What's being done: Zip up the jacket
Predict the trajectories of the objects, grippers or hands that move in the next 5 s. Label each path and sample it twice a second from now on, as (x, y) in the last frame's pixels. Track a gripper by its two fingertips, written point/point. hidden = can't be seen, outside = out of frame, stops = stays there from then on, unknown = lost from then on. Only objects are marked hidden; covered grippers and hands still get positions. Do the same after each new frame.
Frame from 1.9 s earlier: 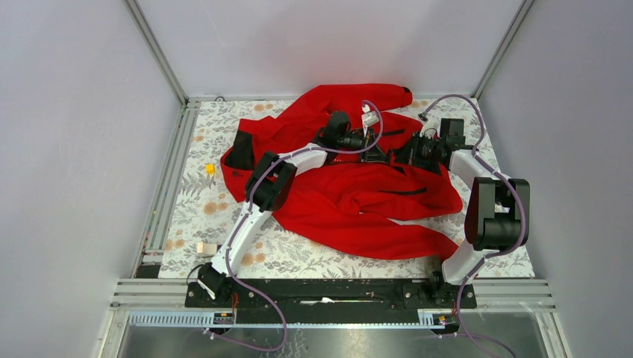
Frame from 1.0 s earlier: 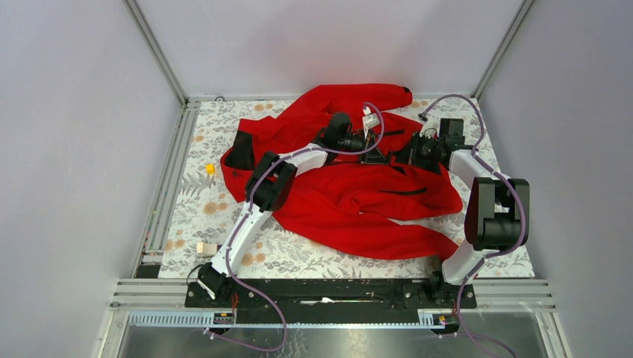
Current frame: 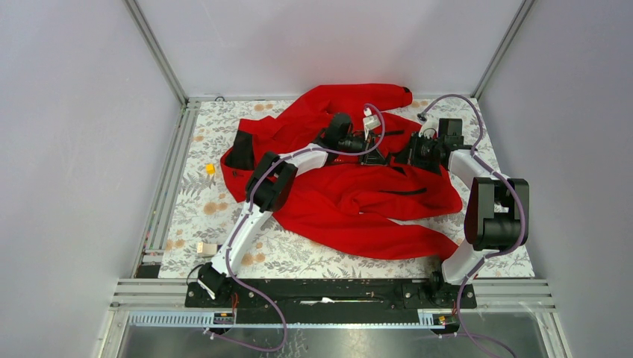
left gripper: (387, 164)/(386, 160) (388, 165)/(387, 161) (388, 165)/(387, 161) (388, 164)/(387, 161) (387, 165)/(386, 162) (383, 164)/(382, 160) (373, 155)/(371, 151) (386, 153)/(384, 149) (388, 150)/(387, 145) stops

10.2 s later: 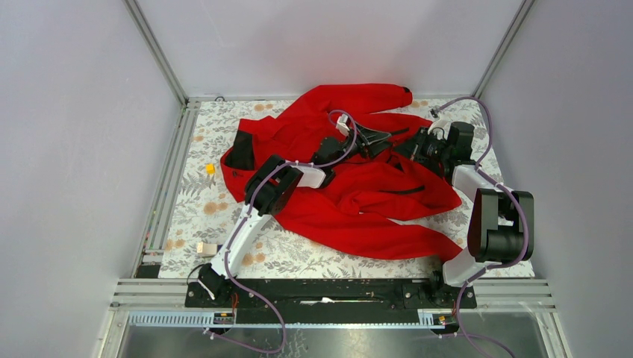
left gripper: (392, 143)/(391, 133) (391, 142)/(392, 137) (390, 144)/(391, 140) (390, 146)/(391, 143) (390, 149)/(391, 146) (389, 149)/(390, 146) (389, 151)/(390, 148) (389, 151)/(390, 148) (396, 149)/(396, 146) (404, 157)/(404, 154) (380, 157)/(380, 154)
right gripper: (394, 151)/(395, 147) (394, 151)/(395, 147) (394, 150)/(395, 146) (397, 150)/(398, 146) (401, 150)/(402, 146) (398, 150)/(399, 146) (396, 154)/(397, 149) (395, 155)/(396, 150) (402, 152)/(402, 148) (424, 149)/(425, 145) (446, 149)/(446, 145)

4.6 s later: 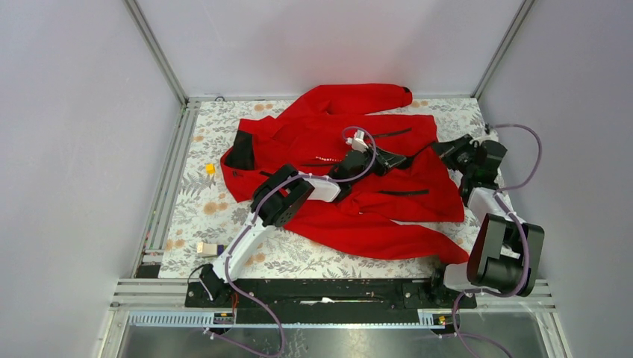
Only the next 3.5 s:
left gripper: (405, 160)/(405, 157) (371, 155)/(370, 152) (291, 161)/(289, 155) (269, 164)/(265, 145) (254, 159)/(261, 129) (228, 133)/(214, 107) (225, 132)/(194, 112) (221, 135)/(185, 117)
right gripper: (432, 148)/(433, 144) (451, 149)/(451, 145) (458, 158)/(459, 156) (456, 154)/(464, 160) (455, 148)/(455, 139) (462, 144)/(449, 108) (450, 148)/(475, 134) (453, 170)/(490, 168)

